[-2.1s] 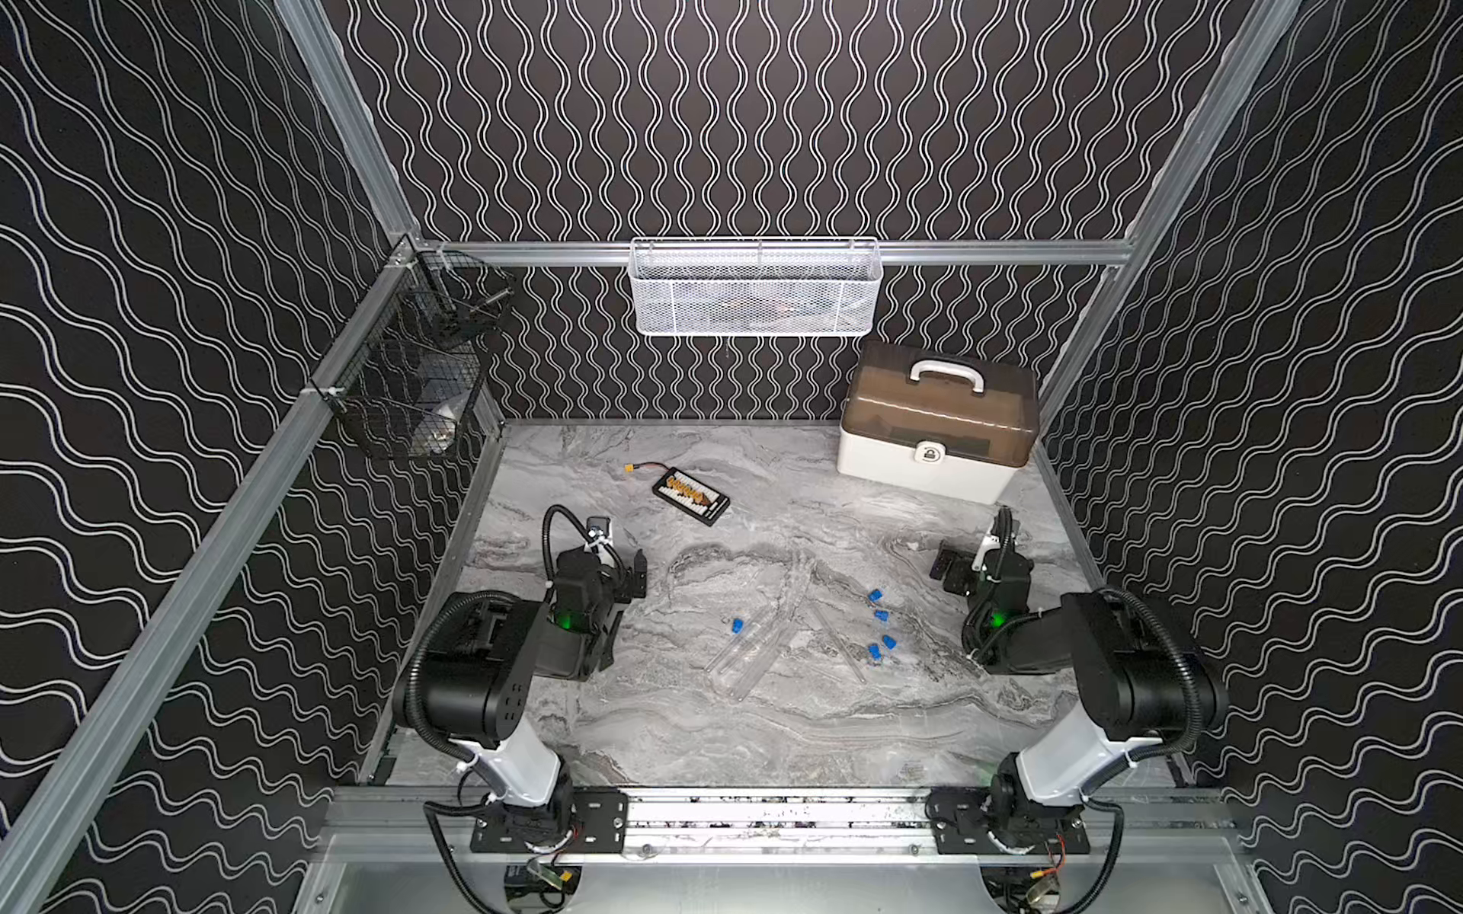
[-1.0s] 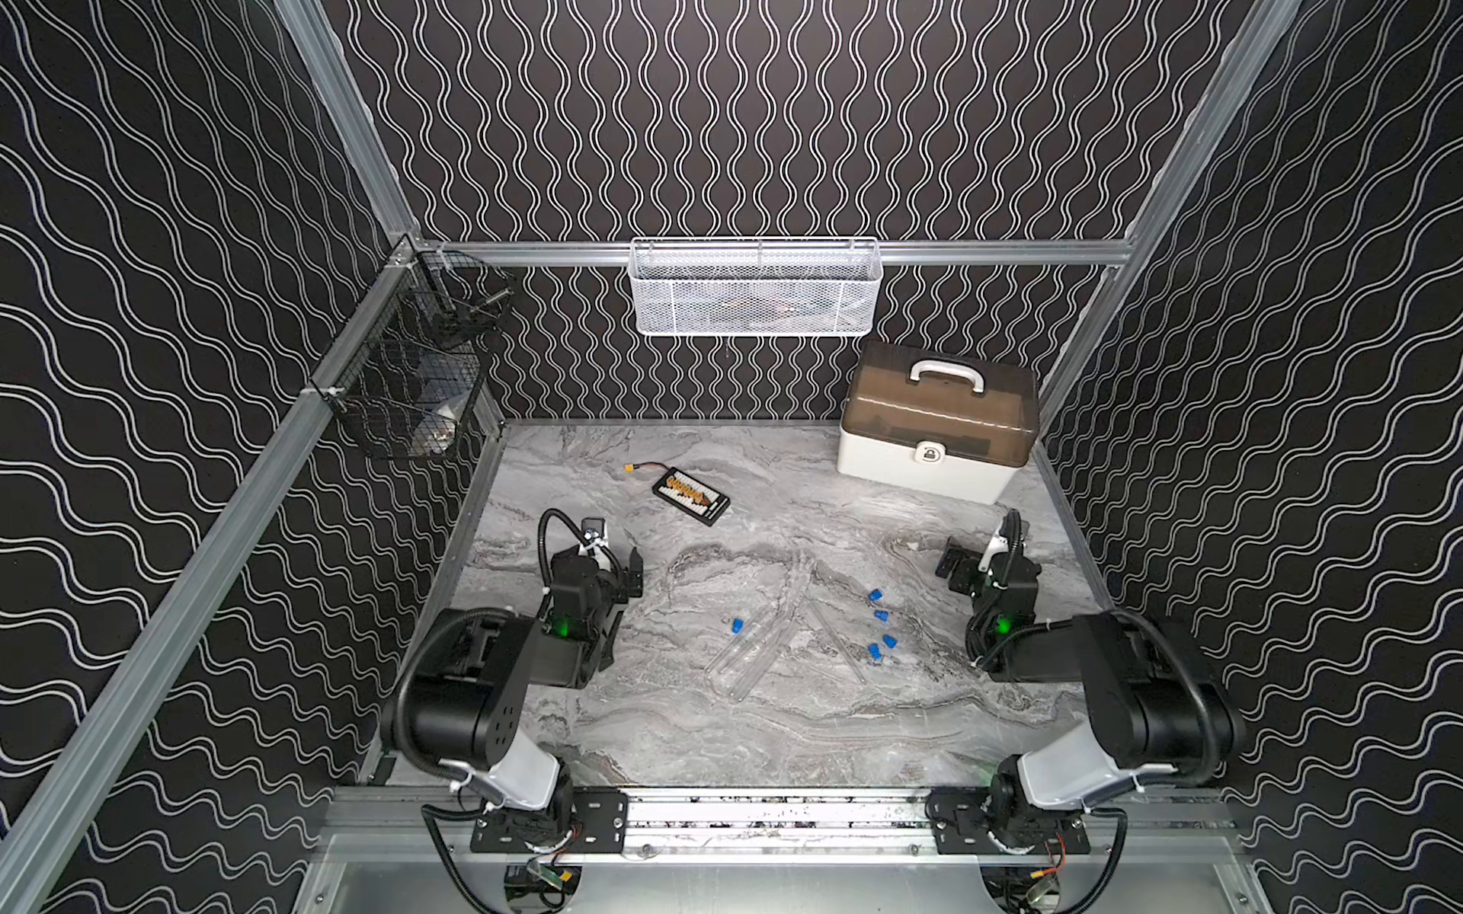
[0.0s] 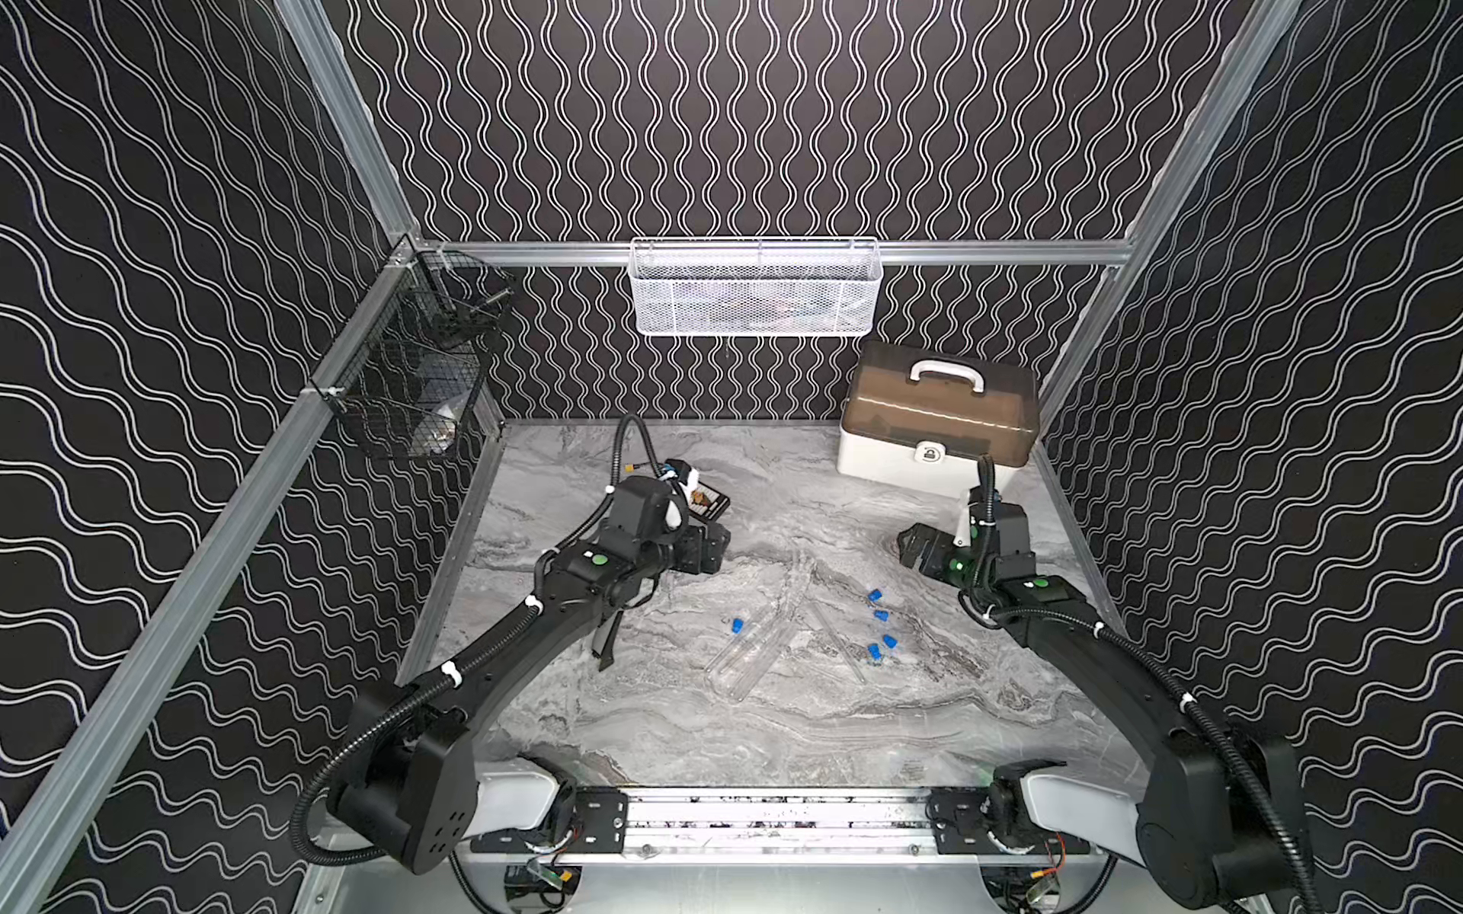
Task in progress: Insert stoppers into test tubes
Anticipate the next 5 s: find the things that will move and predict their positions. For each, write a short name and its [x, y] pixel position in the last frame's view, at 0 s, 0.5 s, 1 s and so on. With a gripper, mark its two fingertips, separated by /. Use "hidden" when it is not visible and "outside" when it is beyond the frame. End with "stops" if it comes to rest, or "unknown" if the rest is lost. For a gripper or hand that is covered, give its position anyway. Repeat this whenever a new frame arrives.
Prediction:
clear test tube: [757, 670] hidden hidden hidden hidden hidden hidden hidden hidden hidden [812, 658]
robot's left gripper: [683, 528]/[729, 537] [733, 615]/[766, 635] [756, 662]/[775, 678] [765, 666]/[780, 679] [764, 667]/[777, 678] [759, 670]/[771, 680] [763, 671]/[772, 678] [764, 670]/[771, 677] [770, 673]/[777, 679] [791, 657]/[797, 665] [808, 659]/[812, 668]
robot's right gripper: [902, 538]/[952, 557] [905, 554]/[955, 576] [928, 553]/[979, 579] [931, 553]/[983, 582] [930, 555]/[982, 583] [929, 557]/[981, 585] [929, 559]/[981, 587] [931, 559]/[983, 587] [930, 558]/[982, 586] [888, 572]/[927, 595] [840, 622]/[864, 638]

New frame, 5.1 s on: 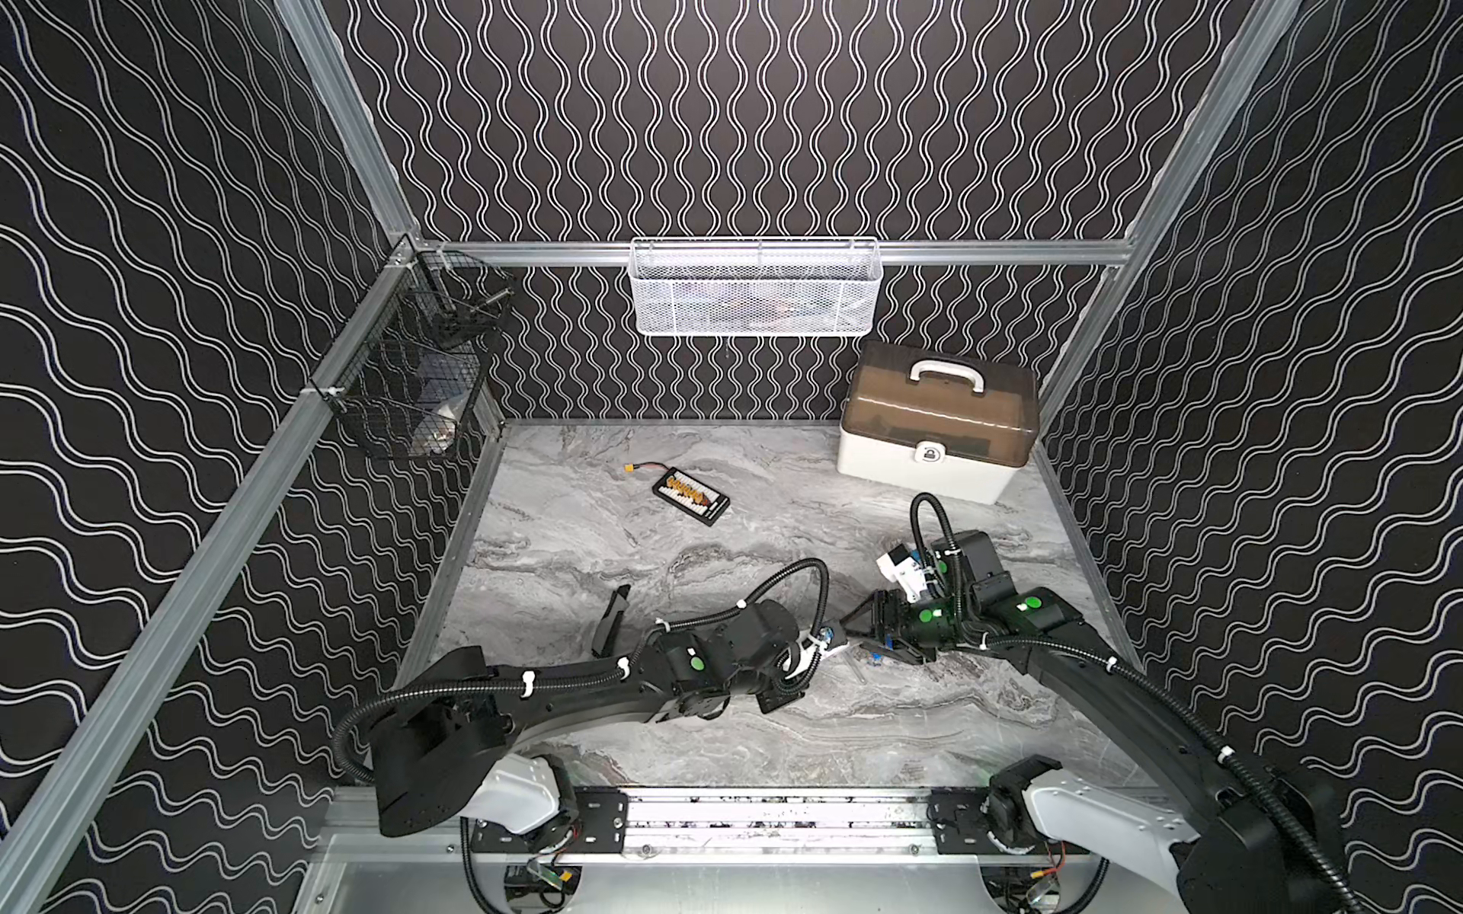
clear test tube: [812, 658] [812, 657] [813, 656] [814, 656] [814, 656] [814, 656] [814, 656] [814, 656] [791, 615] [759, 590] [761, 583]
robot's left gripper: [808, 659]/[811, 668] [811, 657]/[814, 667] [814, 654]/[817, 664] [814, 651]/[820, 668] [816, 655]/[820, 668] [816, 656]/[820, 667] [815, 658]/[819, 668] [813, 657]/[816, 668] [781, 608]/[787, 616] [752, 589]/[760, 596] [757, 580]/[764, 587]
robot's right gripper: [838, 628]/[859, 642] [835, 641]/[846, 648] [836, 646]/[842, 649] [836, 646]/[840, 649] [829, 651]/[833, 653] [830, 650]/[834, 652] [832, 649]/[836, 652] [824, 637]/[848, 650] [873, 592]/[910, 604] [881, 640]/[914, 644] [869, 578]/[895, 569]

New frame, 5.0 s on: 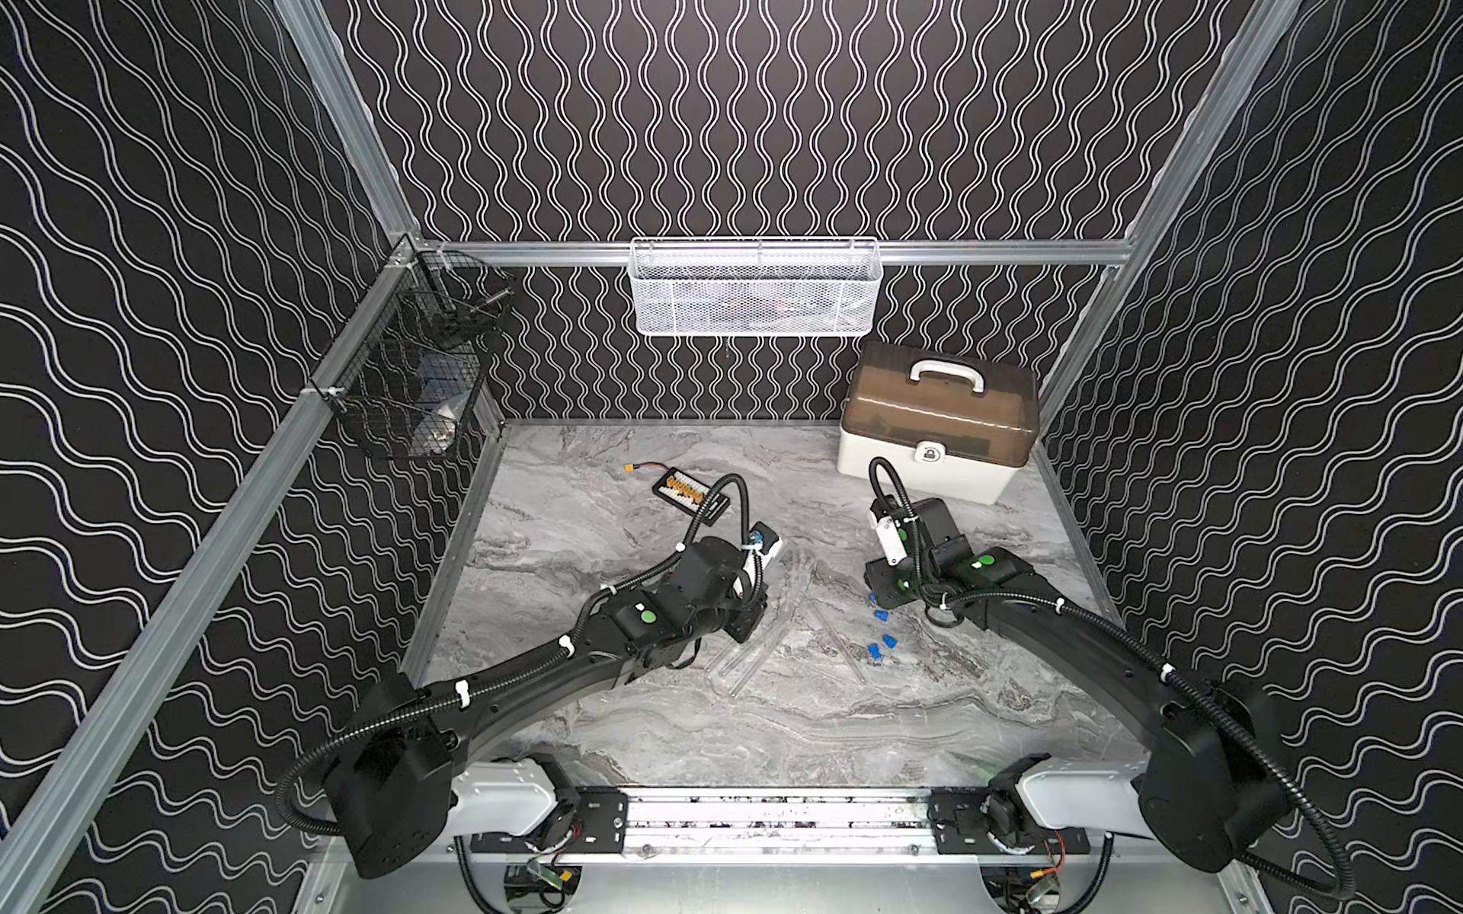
robot's left gripper: [757, 581]/[764, 587] [791, 560]/[798, 567] [790, 563]/[797, 570] [788, 558]/[795, 566] [786, 565]/[793, 572] [787, 564]/[794, 571] [786, 565]/[793, 572] [786, 564]/[792, 572] [785, 565]/[792, 573] [785, 567]/[791, 574] [774, 583]/[777, 593]
robot's right gripper: [869, 578]/[895, 569] [912, 627]/[932, 609] [908, 660]/[925, 638] [890, 652]/[905, 632] [888, 653]/[900, 636] [889, 651]/[897, 639] [890, 648]/[896, 640] [890, 651]/[897, 641] [891, 651]/[897, 643] [894, 651]/[898, 646] [901, 620]/[904, 614]

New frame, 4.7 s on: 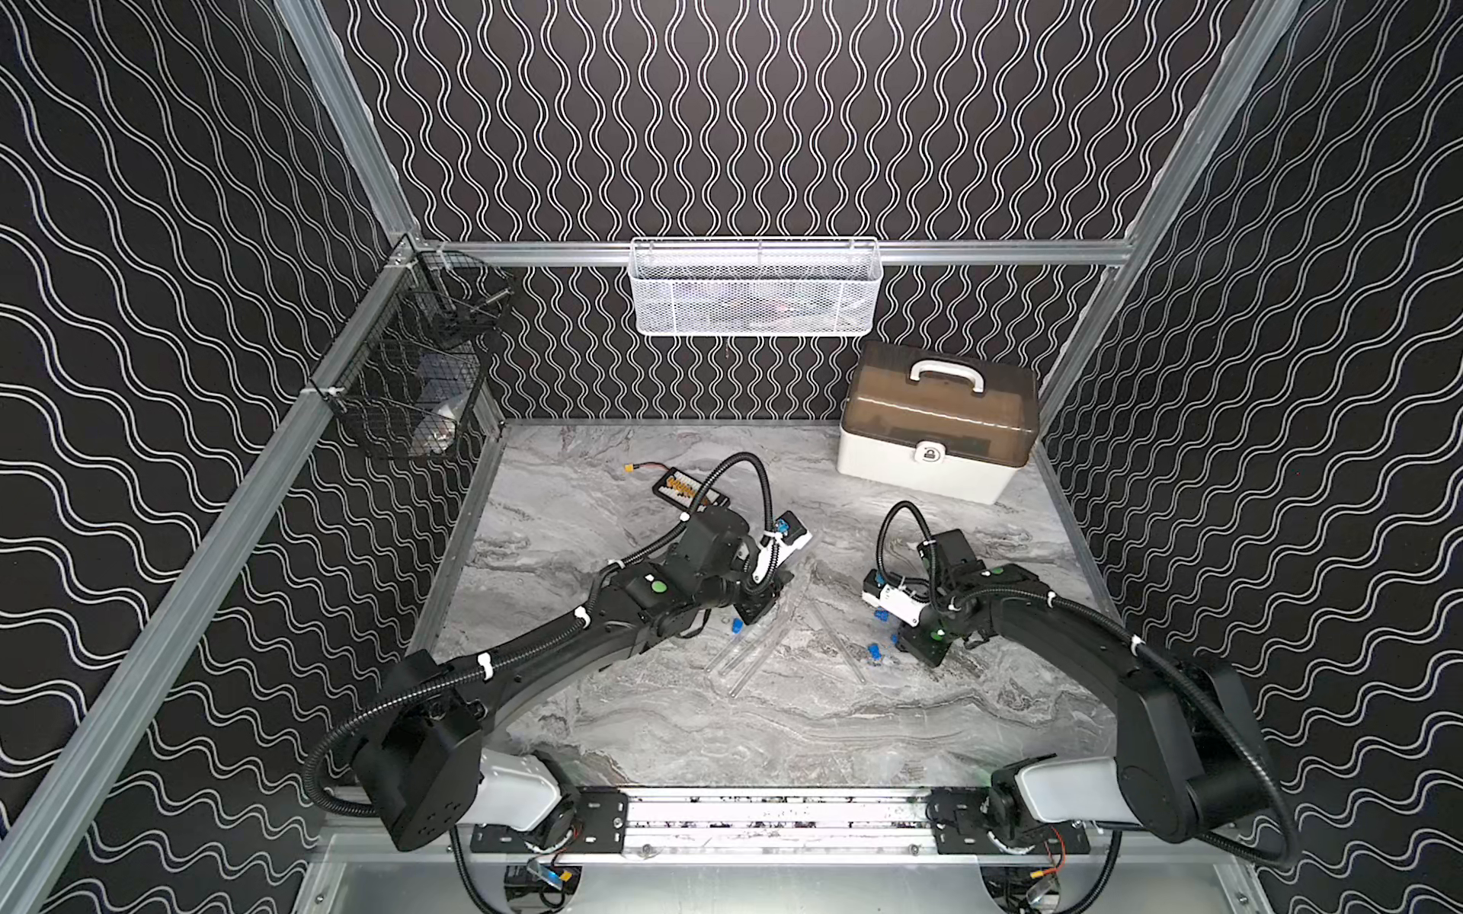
clear test tube: [779, 576] [784, 595] [786, 605] [786, 606] [789, 610] [793, 614] [793, 615] [793, 619] [763, 570] [734, 568] [713, 571]
blue stopper: [898, 638] [867, 615] [843, 604] [830, 603] [832, 611] hidden hidden [834, 626] [798, 556] [768, 551] [746, 554]
robot's left gripper: [784, 568]/[790, 576] [769, 589]/[771, 600] [776, 593]/[775, 604] [777, 594]/[776, 605] [777, 596]/[776, 607] [785, 597]/[782, 607] [788, 605]/[786, 615] [785, 609]/[783, 619] [752, 573]/[756, 582] [739, 577]/[744, 583] [707, 584]/[713, 589]
robot's right gripper: [900, 646]/[903, 641] [885, 615]/[888, 609] [845, 613]/[847, 606] [836, 611]/[839, 604] [834, 617]/[836, 611] [837, 620]/[838, 616] [835, 622]/[836, 617] [838, 617]/[850, 573] [880, 568]/[917, 561] stops

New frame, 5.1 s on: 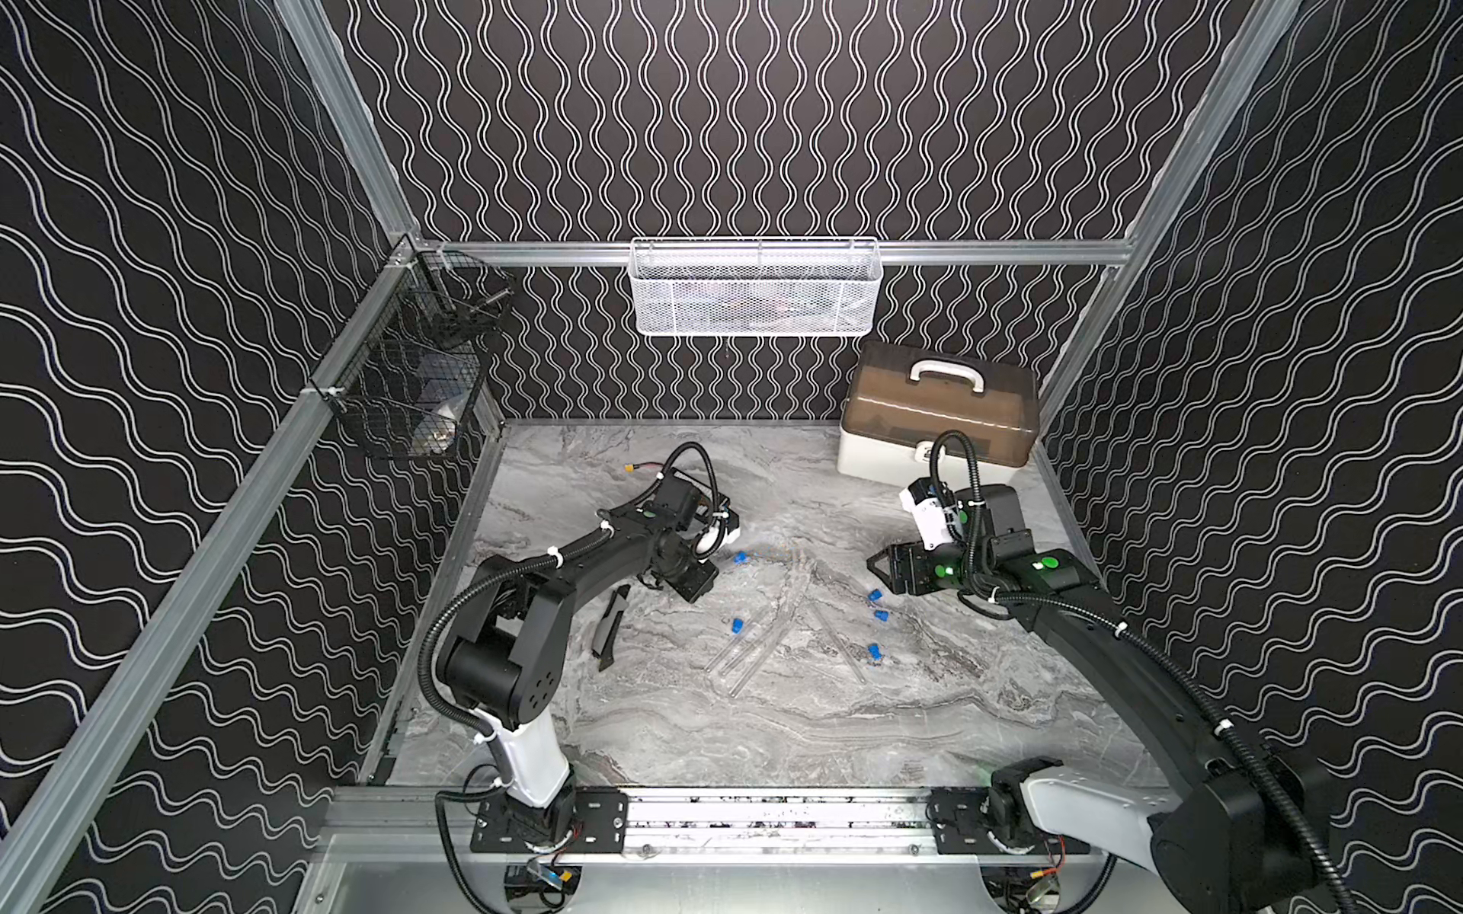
robot's left gripper: [704, 582]/[710, 587] [703, 576]/[708, 581] [701, 580]/[706, 585] [698, 575]/[707, 584] [684, 565]/[700, 579] [690, 560]/[709, 568] [723, 603]/[742, 613] [726, 622]/[744, 633] [730, 629]/[744, 639] stops
robot's right gripper: [870, 563]/[906, 556] [870, 564]/[905, 556] [870, 564]/[905, 556] [866, 570]/[900, 560] [861, 559]/[896, 552] [870, 558]/[905, 551] [875, 583]/[909, 579] stops

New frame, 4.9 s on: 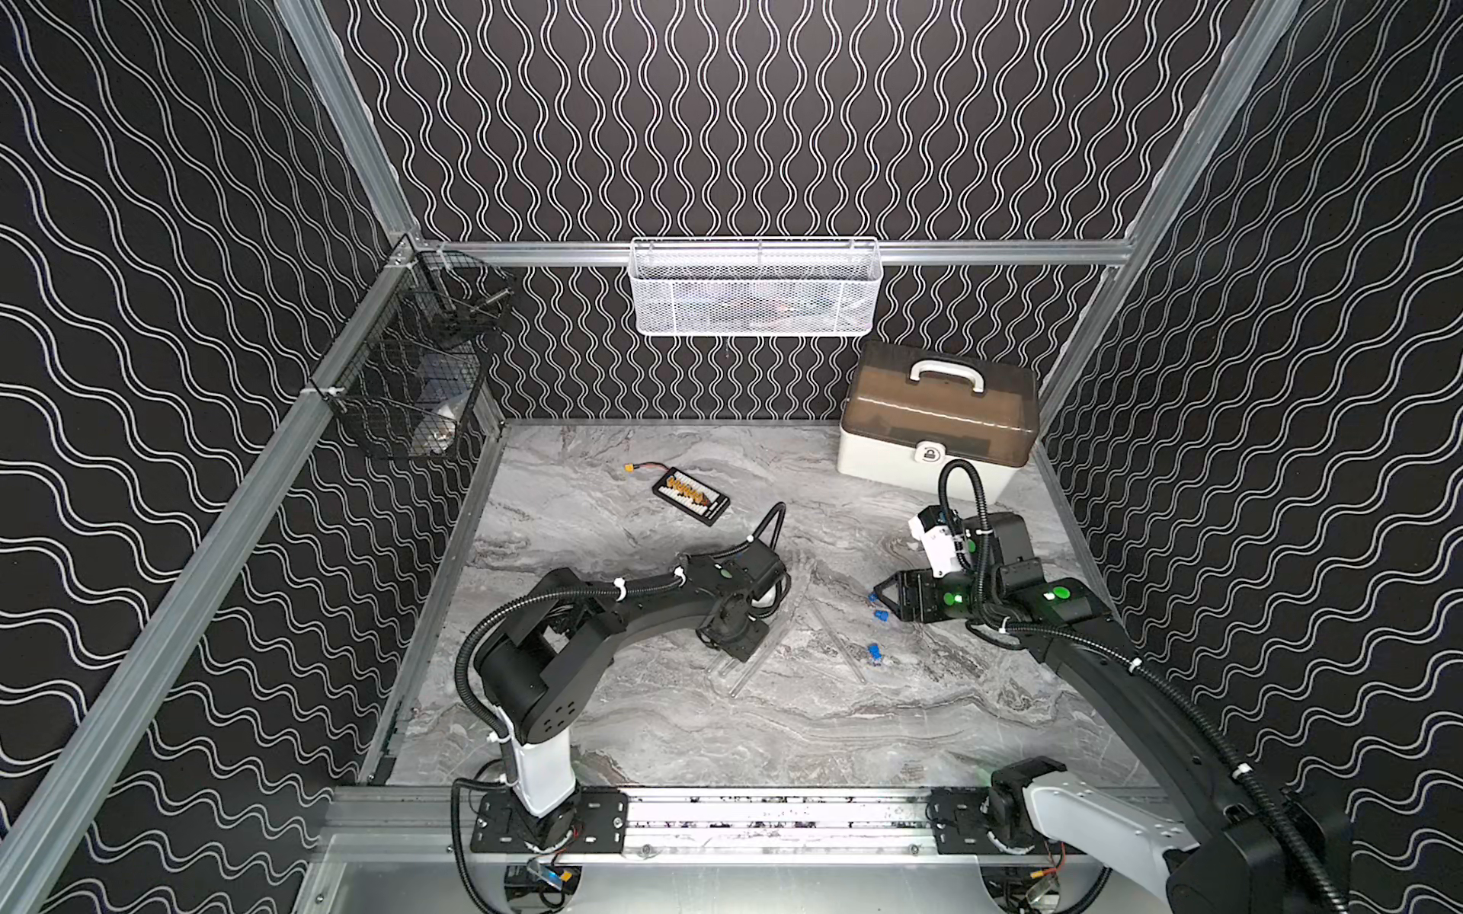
clear test tube: [738, 649] [738, 644] [743, 635] [768, 614] [777, 608] [779, 608] [779, 608] [778, 610] [777, 610] [755, 609] [725, 598]
robot's left gripper: [734, 637]/[742, 644] [733, 638]/[740, 644] [738, 618]/[745, 625] [783, 596]/[789, 605] [791, 605]/[796, 613] [792, 605]/[797, 613] [791, 604]/[796, 613] [789, 606]/[795, 618] [789, 608]/[794, 617] [771, 612]/[777, 620] [733, 593]/[741, 599]
robot's right gripper: [877, 591]/[911, 587] [878, 591]/[912, 587] [878, 584]/[912, 581] [843, 549]/[867, 560] [807, 577]/[823, 585] [804, 591]/[813, 595] [806, 594]/[811, 596] [802, 595]/[806, 597] [801, 595]/[806, 597] [829, 566]/[850, 572] [859, 586]/[885, 582]

